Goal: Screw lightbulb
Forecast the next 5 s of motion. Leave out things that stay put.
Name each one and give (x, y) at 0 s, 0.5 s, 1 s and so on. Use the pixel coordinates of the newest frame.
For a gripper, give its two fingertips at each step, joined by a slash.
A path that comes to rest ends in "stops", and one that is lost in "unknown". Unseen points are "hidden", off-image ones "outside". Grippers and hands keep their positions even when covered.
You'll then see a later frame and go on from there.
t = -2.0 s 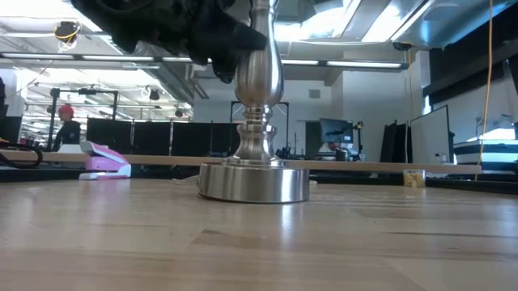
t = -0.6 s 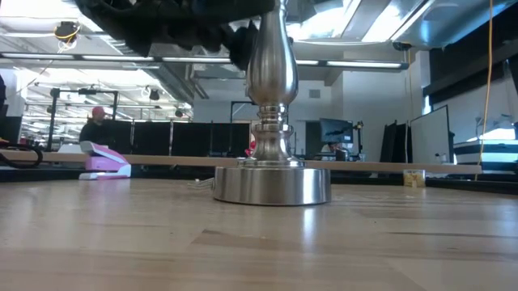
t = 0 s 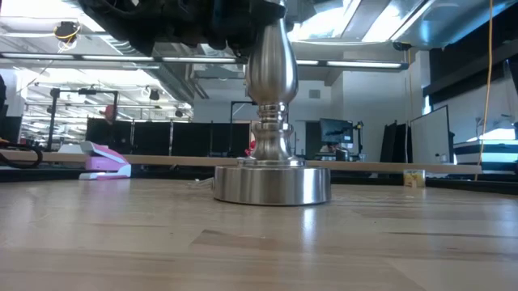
silver metal table lamp: (272, 123) (275, 115) (274, 102) (273, 89) (268, 83) (248, 100) (244, 110) (240, 119) stops
robot's left gripper: (291, 28)/(284, 18) (290, 38)/(293, 32) outside outside outside outside outside (271, 31)/(282, 26) (272, 33)/(285, 29) (250, 40)/(261, 25) (272, 42)/(264, 19)

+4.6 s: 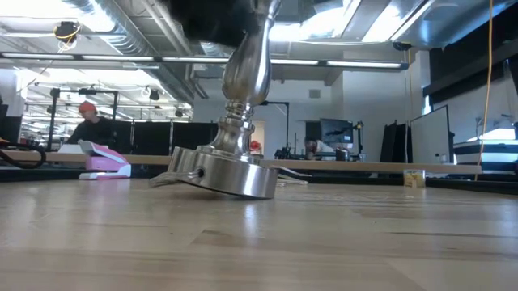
robot's left gripper: (252, 49)/(259, 35) (271, 40)/(260, 18) (271, 41)/(268, 32) (259, 21)/(265, 13) (273, 31)/(282, 23) (256, 8)/outside outside outside outside (238, 4)/outside (235, 4)/outside

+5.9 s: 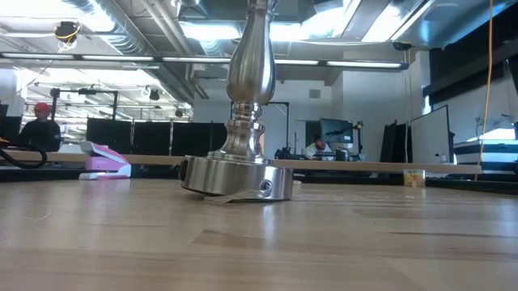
silver metal table lamp: (245, 120) (245, 120) (244, 120) (243, 121) (244, 121) (244, 121) (244, 121) (245, 120) (250, 98) (253, 95) (254, 96)
robot's right gripper: outside (283, 1)/(286, 24) (256, 34)/(263, 53) (238, 24)/(248, 44) (241, 26)/(246, 37) (238, 33)/(245, 42) (237, 34)/(244, 43) (237, 34)/(244, 42) outside outside outside

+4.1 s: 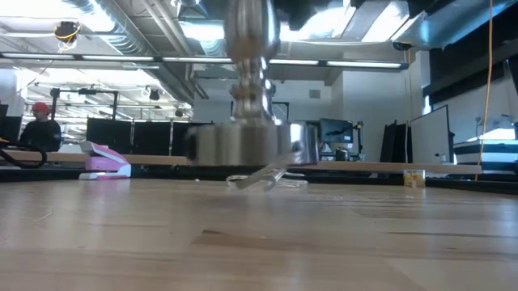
silver metal table lamp: (252, 93) (253, 95) (254, 95) (256, 93) (262, 94) (265, 95) (268, 96) (260, 85) (279, 95) (284, 94) (273, 81)
robot's right gripper: outside outside outside outside outside outside/(252, 2) outside/(252, 3) outside outside outside outside

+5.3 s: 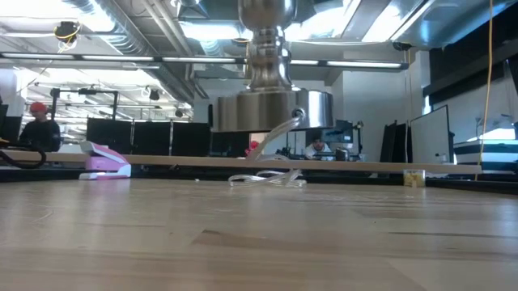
silver metal table lamp: (270, 76) (272, 79) (274, 82) (273, 81) (273, 76) (295, 69) (293, 72) (285, 73) (287, 77) stops

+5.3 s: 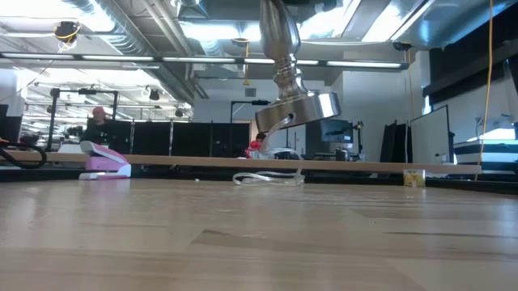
silver metal table lamp: (289, 77) (289, 77) (286, 76) (295, 65) (319, 67) (321, 69) (315, 61) (313, 66) (314, 81) (313, 90) (311, 87)

